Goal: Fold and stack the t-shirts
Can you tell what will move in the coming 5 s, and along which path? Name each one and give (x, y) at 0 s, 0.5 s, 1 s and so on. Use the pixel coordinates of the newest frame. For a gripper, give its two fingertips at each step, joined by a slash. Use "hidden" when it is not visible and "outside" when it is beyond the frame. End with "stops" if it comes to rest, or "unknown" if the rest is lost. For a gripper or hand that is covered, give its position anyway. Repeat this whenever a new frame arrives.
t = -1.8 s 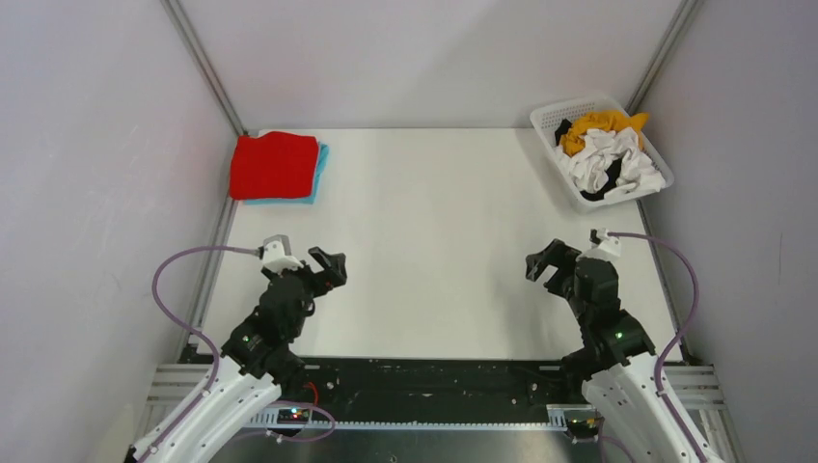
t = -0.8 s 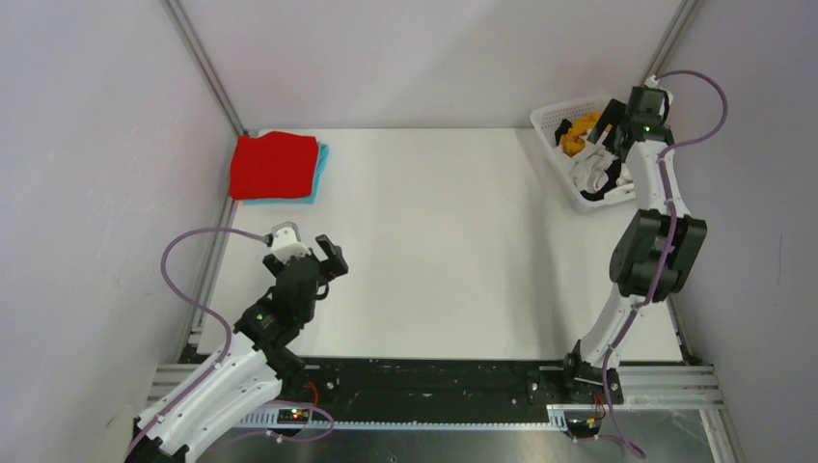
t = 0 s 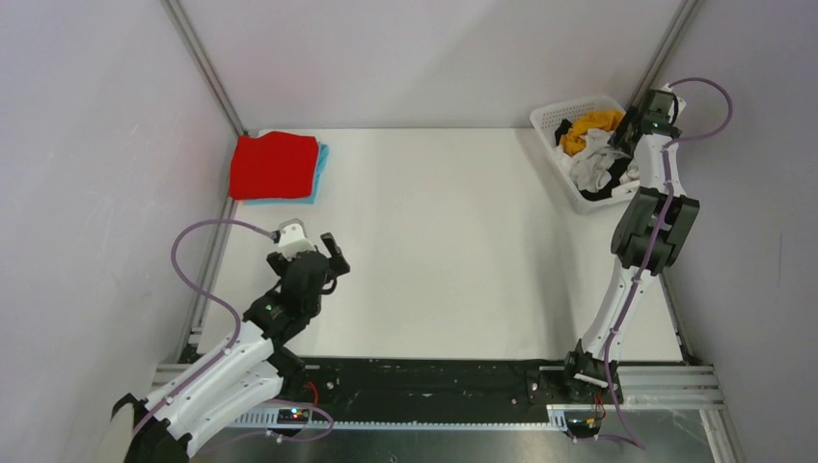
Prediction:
white t-shirt: (607, 162) (607, 161) (601, 121) (581, 88) (519, 130) (449, 238) (433, 252) stops
robot's left gripper: (302, 261)/(337, 248) (303, 261)/(338, 248) (301, 256)/(335, 243) (297, 252)/(330, 238) (307, 257)/(338, 245) (322, 263)/(349, 258) (336, 276)/(364, 270) (386, 300)/(415, 306) (426, 306)/(457, 317) (400, 297)/(427, 296) (381, 286)/(402, 281)
robot's right gripper: (621, 146)/(648, 160) (633, 150)/(635, 151) (632, 118)/(632, 118) (654, 3)/(654, 3) (562, 33)/(562, 33) (467, 179)/(467, 179) (438, 191)/(438, 192) (463, 187)/(497, 196) (523, 232)/(553, 248) (513, 236)/(544, 253) (512, 238)/(543, 254)

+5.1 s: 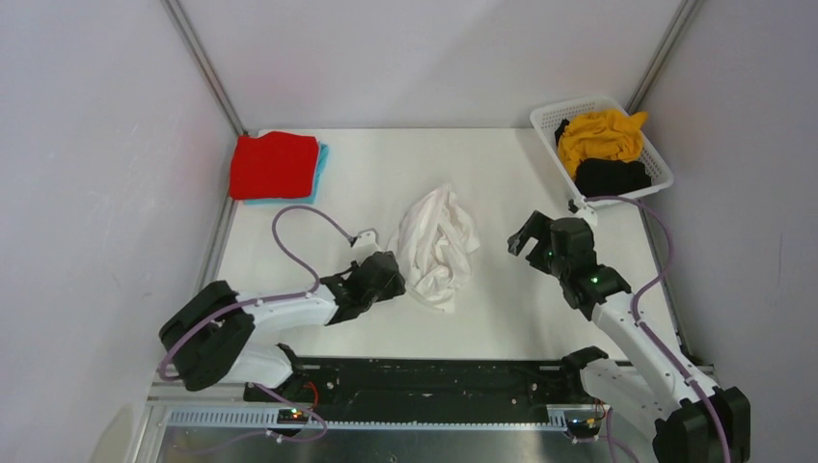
white t-shirt: (436, 247) (434, 248) (425, 250) (420, 229) (426, 248) (423, 254) (434, 282) (437, 291) (437, 290) (436, 286) (441, 259)
robot's left gripper: (385, 284)/(403, 279) (402, 273)/(402, 273) (381, 264)/(381, 264) (269, 199)/(269, 199) (205, 198)/(205, 198) (184, 134)/(184, 134) (321, 142)/(322, 141) (333, 177)/(366, 169) (359, 192)/(390, 184) (365, 226)/(394, 214) (403, 277)/(434, 271)
robot's right gripper: (511, 239)/(541, 255) (474, 249)/(502, 256) (469, 237)/(469, 237) (554, 176)/(554, 176) (617, 206)/(617, 206) (659, 152)/(659, 152) (543, 160)/(543, 160) (505, 178)/(535, 187) (462, 234)/(496, 238) (460, 248)/(492, 257) (431, 185)/(459, 192)

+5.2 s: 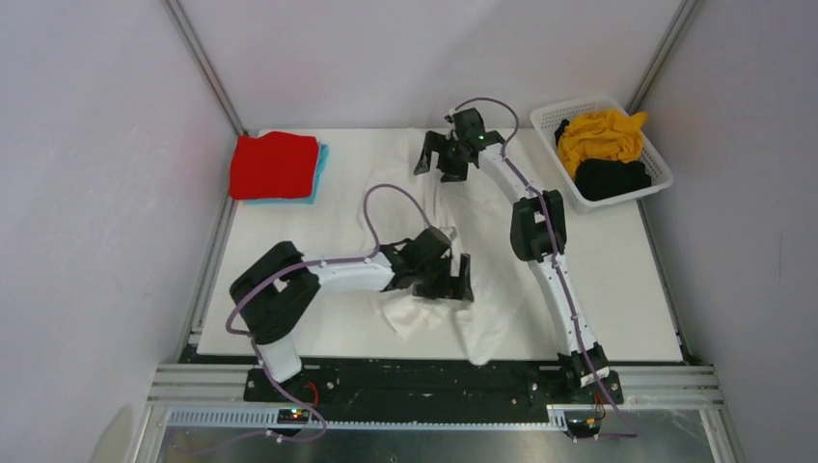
robot's left gripper: (441, 297)/(472, 299) (390, 277)/(423, 275) (379, 241)/(411, 233) (347, 239)/(377, 227) (335, 228)/(365, 217) (337, 232)/(369, 220) (342, 317)/(374, 306) (350, 313)/(378, 298) (332, 287)/(361, 268) (335, 283)/(366, 269) (337, 283)/(368, 269)
robot's right gripper: (415, 174)/(441, 180) (445, 171)/(476, 174) (501, 260)/(535, 268) (503, 234)/(533, 242) (509, 202)/(538, 205) (478, 201)/(512, 198) (407, 313)/(435, 305) (398, 308)/(426, 302) (411, 293)/(438, 293) (415, 305)/(441, 293) (374, 338)/(391, 311)

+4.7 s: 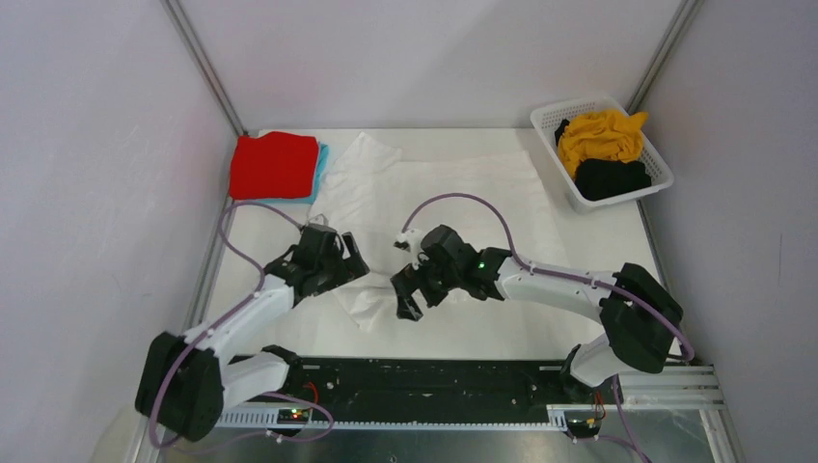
robot's left gripper: (335, 282)/(366, 269) (338, 285)/(369, 272) (339, 282)/(370, 268) (335, 281)/(365, 267) (334, 293)/(364, 279) (349, 301)/(384, 297) (346, 346)/(374, 347) (359, 348)/(361, 348) (354, 343)/(354, 343) stops
robot's right gripper: (399, 314)/(421, 292) (374, 340)/(392, 313) (374, 337)/(392, 310) (395, 356)/(413, 328) (422, 350)/(441, 326) (516, 250)/(548, 265) (547, 259)/(577, 281) (548, 261)/(578, 284) (562, 271)/(587, 296) (558, 280)/(576, 300) (563, 283)/(564, 284)

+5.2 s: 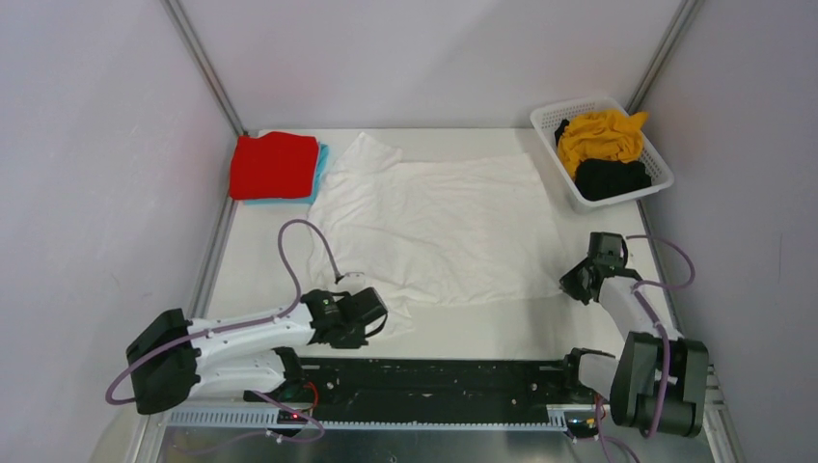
white t-shirt: (432, 237) (434, 241) (436, 242) (437, 231) (437, 219) (438, 215) (438, 215) (438, 215) (438, 223) (436, 260) (434, 284)
robot's left gripper: (355, 341)/(355, 341) (353, 353)/(353, 353) (366, 335)/(366, 335) (363, 263)/(363, 263) (347, 223)/(347, 223) (359, 190)/(359, 190) (336, 170)/(370, 177) (354, 220)/(385, 214) (349, 250)/(380, 240) (343, 291)/(375, 279) (339, 318)/(371, 304)
robot's right gripper: (564, 287)/(564, 287) (570, 296)/(570, 296) (563, 304)/(563, 304) (565, 265)/(565, 265) (571, 245)/(571, 245) (569, 239)/(569, 239) (561, 216)/(588, 240) (500, 233)/(531, 244) (490, 252)/(522, 260) (489, 292)/(523, 298) (494, 319)/(529, 327)

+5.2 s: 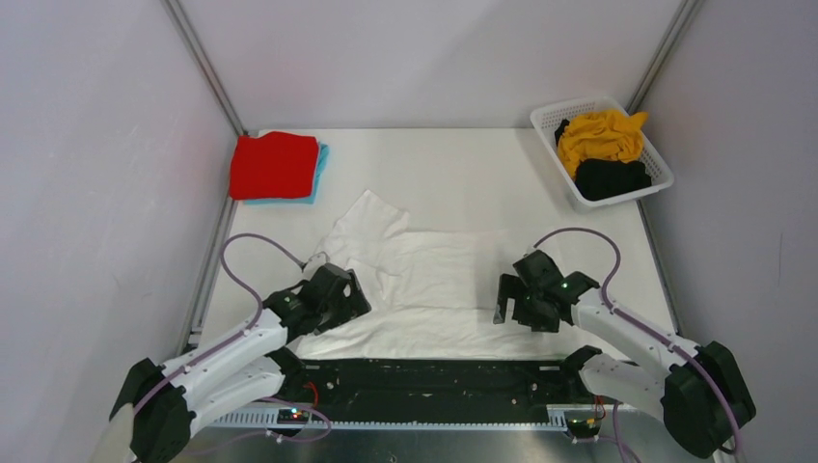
robot's left gripper: (336, 321)/(368, 306) (325, 229)/(361, 214) (343, 176)/(374, 167) (356, 192)/(384, 183) (363, 196)/(376, 193) (368, 200)/(368, 200) (366, 200)/(366, 200) (365, 198)/(365, 198) (363, 197)/(363, 197) (361, 196)/(361, 196) (354, 207)/(354, 207)
robot's right gripper: (496, 320)/(531, 327) (525, 246)/(558, 262) (527, 244)/(557, 262) (527, 244)/(557, 261) (526, 244)/(555, 261) (527, 245)/(557, 262) (535, 219)/(569, 233) (523, 215)/(554, 224) (543, 230)/(560, 236) (551, 231)/(551, 231) (547, 222)/(547, 222)

